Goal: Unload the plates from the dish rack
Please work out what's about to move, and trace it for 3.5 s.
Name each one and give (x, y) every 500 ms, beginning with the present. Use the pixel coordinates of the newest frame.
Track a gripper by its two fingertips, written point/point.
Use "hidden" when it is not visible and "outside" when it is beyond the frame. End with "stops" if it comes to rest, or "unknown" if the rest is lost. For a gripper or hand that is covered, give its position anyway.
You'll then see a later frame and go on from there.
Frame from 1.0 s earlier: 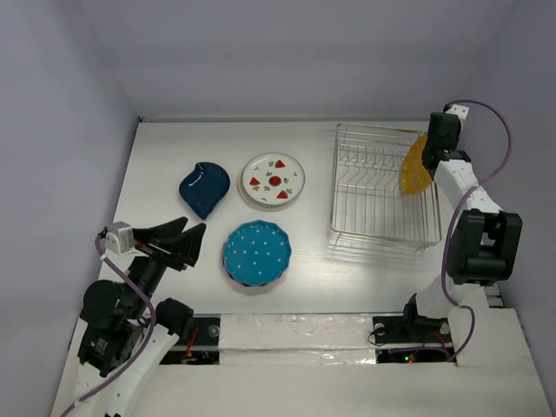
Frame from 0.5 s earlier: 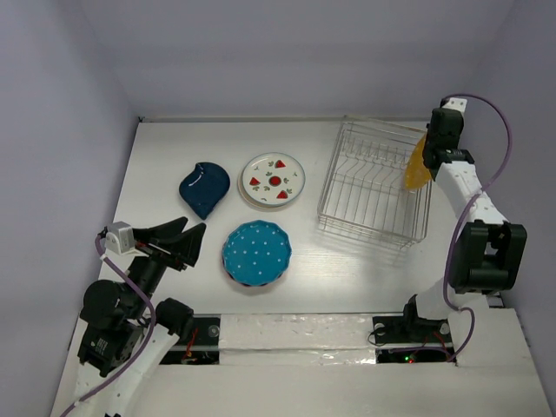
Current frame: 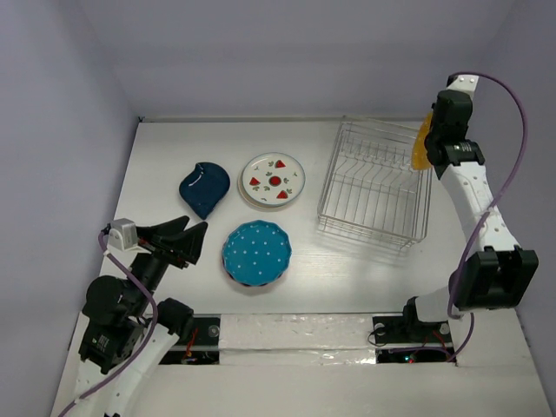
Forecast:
yellow polka-dot plate: (427, 139) (336, 154) (260, 224) (255, 248) stops
left gripper: (189, 217)/(207, 223) (190, 215)/(209, 219) (188, 209)/(208, 211) (185, 207)/(206, 208) (185, 207)/(206, 208) (182, 207)/(210, 208) (179, 207)/(211, 208) (168, 202)/(202, 202)
right gripper: (428, 133)/(434, 136) (358, 148)/(361, 155) (278, 208)/(282, 212) (269, 230)/(275, 232) (261, 240)/(278, 244) (268, 242)/(286, 240) (350, 180)/(355, 211) (416, 192)/(413, 223)

